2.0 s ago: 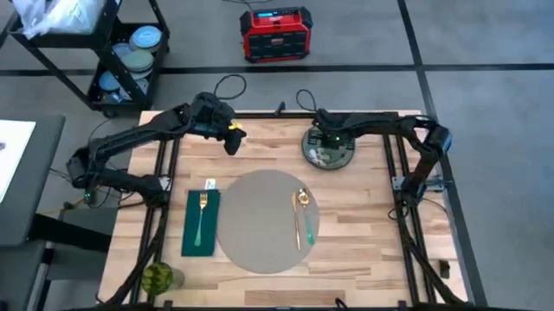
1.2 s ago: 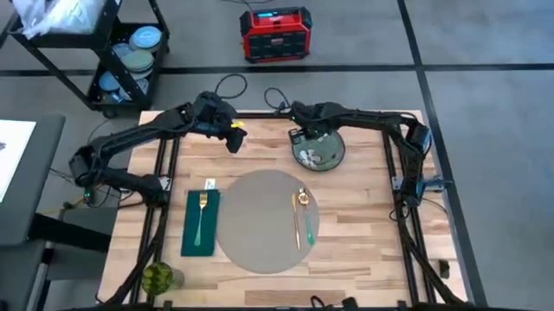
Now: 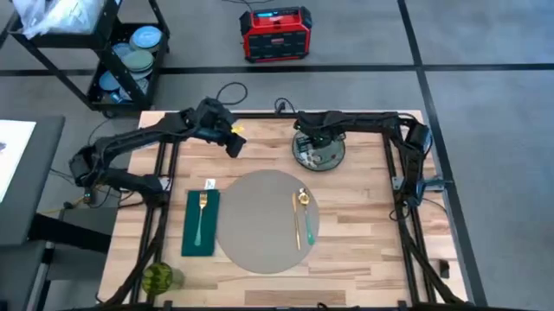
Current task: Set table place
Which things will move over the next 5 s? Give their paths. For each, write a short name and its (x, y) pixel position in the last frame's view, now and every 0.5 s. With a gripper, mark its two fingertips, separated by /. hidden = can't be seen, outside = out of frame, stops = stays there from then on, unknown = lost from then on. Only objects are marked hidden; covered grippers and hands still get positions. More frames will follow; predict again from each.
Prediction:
green floral plate: (319, 149) (305, 149) (292, 150) (291, 150) (291, 150) (291, 151) (290, 151) (287, 152) (284, 153) stops
left gripper: (247, 142)/(245, 138) (252, 139)/(250, 136) (257, 137)/(255, 134) (271, 151)/(269, 148) (264, 142)/(261, 133) (266, 142)/(259, 127) (273, 146)/(264, 131) (264, 147)/(261, 132) (269, 148)/(265, 133) (269, 150)/(267, 136) (266, 151)/(265, 140)
right gripper: (301, 143)/(296, 130) (294, 145)/(290, 135) (287, 147)/(285, 139) (308, 134)/(306, 125) (310, 142)/(306, 131) (307, 147)/(303, 134) (302, 148)/(299, 135) (300, 149)/(296, 136) stops

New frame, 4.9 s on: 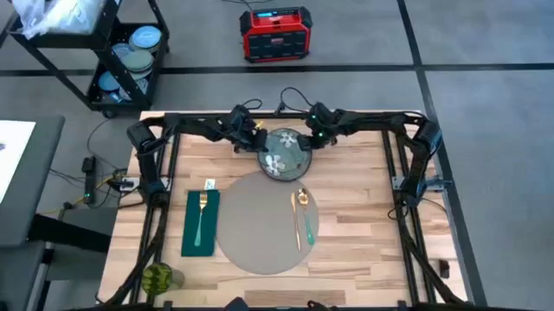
green floral plate: (285, 155) (276, 158) (268, 179) (260, 200) (256, 214) (259, 218) (261, 221) (261, 219) (261, 218) (261, 215) (261, 212)
left gripper: (268, 150)/(267, 139) (259, 155)/(259, 142) (254, 173)/(255, 162) (249, 191)/(250, 183) (246, 203)/(248, 196) (247, 206)/(249, 199) (248, 208)/(250, 202) (247, 207)/(249, 201) stops
right gripper: (300, 148)/(298, 138) (295, 151)/(293, 142) (288, 169)/(286, 161) (281, 188)/(279, 180) (278, 200)/(275, 192) (280, 204)/(277, 195) (282, 207)/(279, 199) stops

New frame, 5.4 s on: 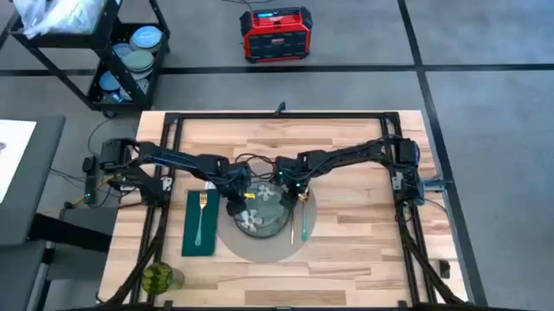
green floral plate: (261, 210) (260, 205) (257, 199) (256, 198) (256, 198) (259, 198) (263, 197) (269, 203) (271, 208) (269, 211) (265, 212)
round gray placemat: (266, 212) (263, 206) (262, 202) (261, 201) (261, 201) (264, 201) (267, 200) (272, 205) (274, 211) (273, 213) (269, 215)
gold spoon with green handle: (304, 213) (301, 212) (297, 211) (296, 211) (296, 211) (298, 214) (301, 215) (309, 216) (314, 217) (312, 218) (307, 219)
left gripper: (242, 206)/(246, 198) (241, 202)/(246, 194) (241, 197)/(248, 191) (238, 187)/(246, 181) (232, 177)/(243, 170) (233, 175)/(243, 168) (234, 185)/(242, 178) (238, 199)/(243, 192) (239, 209)/(243, 202) (235, 213)/(241, 206) (232, 215)/(237, 208)
right gripper: (286, 205)/(280, 198) (287, 200)/(280, 194) (287, 198)/(280, 191) (286, 185)/(279, 179) (292, 186)/(285, 181) (300, 192)/(294, 187) (304, 193)/(298, 189) (308, 193)/(302, 190) (308, 194)/(302, 190) (305, 195)/(299, 191) (302, 197)/(296, 193)

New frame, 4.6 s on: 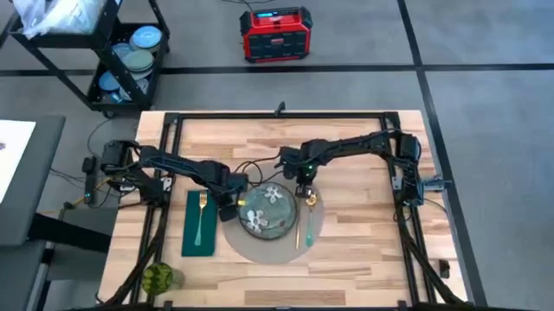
green drinking glass: (163, 278) (163, 278) (163, 278) (163, 278) (163, 278) (163, 278) (163, 278) (163, 278) (162, 278) (166, 265) (209, 209)
left gripper: (234, 213)/(239, 206) (231, 215)/(236, 208) (220, 198)/(226, 191) (190, 229)/(197, 223) (159, 260)/(169, 254) (146, 275)/(157, 270) (147, 275)/(158, 270) (150, 276)/(160, 271) (156, 277)/(164, 272) (161, 265)/(168, 260) (204, 208)/(210, 202)
right gripper: (304, 195)/(298, 192) (302, 197)/(296, 194) (306, 174)/(299, 169) (307, 178)/(300, 174) (307, 183)/(300, 179) (306, 184)/(299, 180) (306, 185)/(299, 180) (306, 185)/(299, 181) (306, 185)/(299, 181) (310, 184)/(303, 179) (333, 167)/(326, 162)

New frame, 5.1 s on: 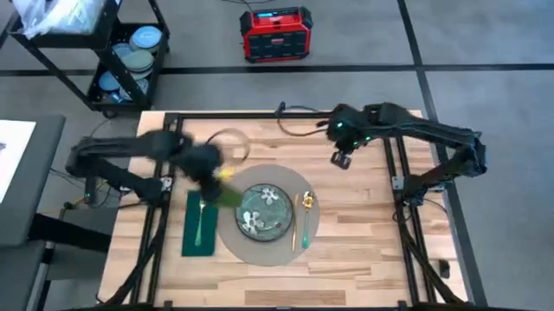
green drinking glass: (223, 194) (265, 149) (274, 150) (269, 143) (264, 143) (259, 143) (254, 144) stops
left gripper: (217, 192)/(223, 186) (261, 146)/(268, 143) (271, 147)/(278, 144) (266, 142)/(273, 140) (260, 141)/(267, 139) (255, 140)/(262, 139) (251, 141)/(257, 140) (248, 143)/(256, 141) (248, 141)/(257, 139) (239, 131)/(250, 128) (210, 120)/(218, 113)
right gripper: (339, 162)/(332, 156) (349, 162)/(342, 156) (347, 162)/(340, 156) (345, 162)/(338, 156) (345, 163)/(338, 158) (345, 164)/(338, 159) (344, 165)/(337, 160) (343, 165)/(336, 160) (340, 162)/(333, 156) (322, 152)/(315, 142) (278, 140)/(271, 132)

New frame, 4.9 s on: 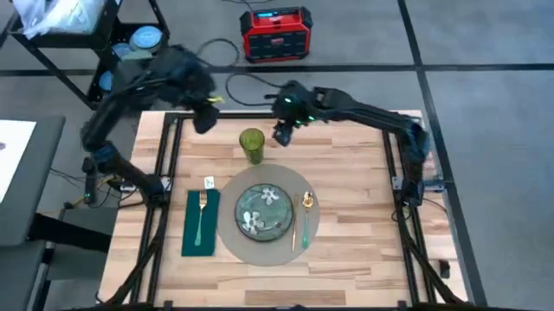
green drinking glass: (252, 147) (253, 147) (253, 146) (255, 147) (277, 148) (302, 153) (312, 159) stops
left gripper: (211, 118)/(219, 111) (205, 125)/(212, 119) (199, 132)/(204, 127) (195, 136)/(199, 131) (194, 136)/(198, 132) (195, 135)/(199, 131) (199, 132)/(203, 128) (201, 130)/(205, 127) (202, 130)/(206, 126) (200, 143)/(200, 131) (211, 153)/(210, 146)
right gripper: (280, 139)/(273, 131) (271, 142)/(265, 134) (263, 144)/(257, 137) (258, 146)/(252, 140) (279, 146)/(274, 141) (303, 150)/(298, 147) (314, 156)/(308, 153) (313, 155)/(306, 150) (314, 153)/(305, 148) (330, 162)/(332, 149) (340, 172)/(343, 163)

